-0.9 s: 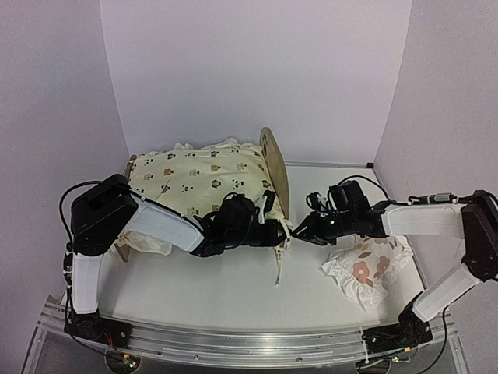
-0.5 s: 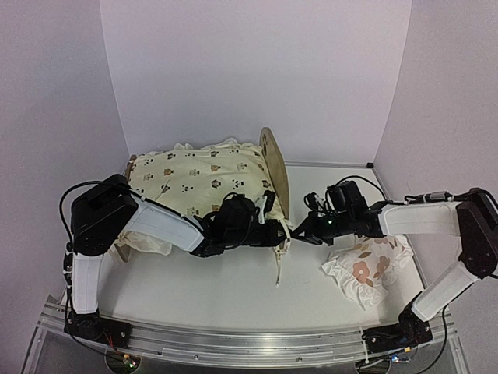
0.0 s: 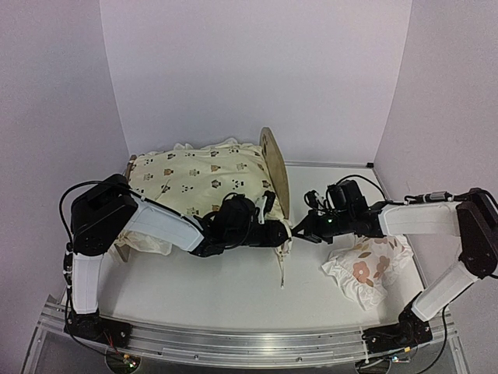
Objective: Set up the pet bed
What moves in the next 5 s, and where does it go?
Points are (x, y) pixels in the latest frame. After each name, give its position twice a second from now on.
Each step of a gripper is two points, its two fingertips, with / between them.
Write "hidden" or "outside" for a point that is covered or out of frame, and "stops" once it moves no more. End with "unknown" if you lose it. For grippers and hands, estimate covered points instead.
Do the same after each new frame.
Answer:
robot's left gripper: (285, 234)/(292, 233) (256, 246)/(275, 246) (267, 261)/(288, 267) (281, 267)/(300, 274) (282, 272)/(299, 279) (285, 273)/(285, 273) (254, 270)/(254, 270) (243, 266)/(244, 266) (241, 262)/(241, 262) (228, 252)/(257, 261) (219, 236)/(251, 248)
robot's right gripper: (292, 233)/(292, 233) (295, 229)/(295, 229) (298, 228)/(298, 228) (299, 228)/(299, 228) (299, 228)/(299, 228) (299, 228)/(299, 228) (310, 203)/(310, 203) (321, 168)/(321, 168) (329, 157)/(329, 157) (342, 188)/(368, 197) (363, 253)/(393, 258)

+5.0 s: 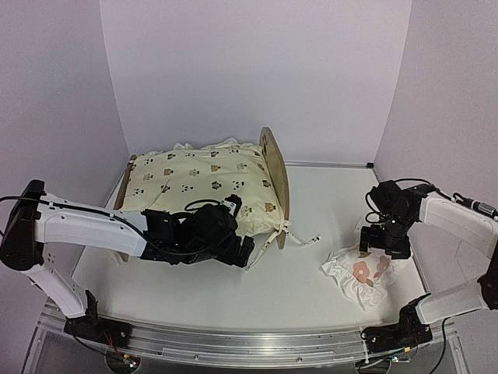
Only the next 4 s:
floral ruffled pillow: (368, 259) (368, 261) (326, 173) (270, 142) (247, 151) (242, 162) (240, 169) stops
robot's left gripper: (220, 236)/(252, 247) (211, 242)/(241, 254) (202, 231)/(231, 242) (187, 220)/(216, 229) (186, 222)/(215, 231) (187, 223)/(217, 233) (187, 215)/(220, 226) (158, 178)/(196, 187) (100, 155)/(136, 151)
robot's right gripper: (362, 251)/(392, 257) (365, 255)/(373, 257) (342, 168)/(342, 168) (275, 131)/(275, 131) (254, 154)/(254, 154) (239, 163)/(254, 157) (244, 145)/(265, 143) (309, 177)/(338, 175) (342, 213)/(371, 212)

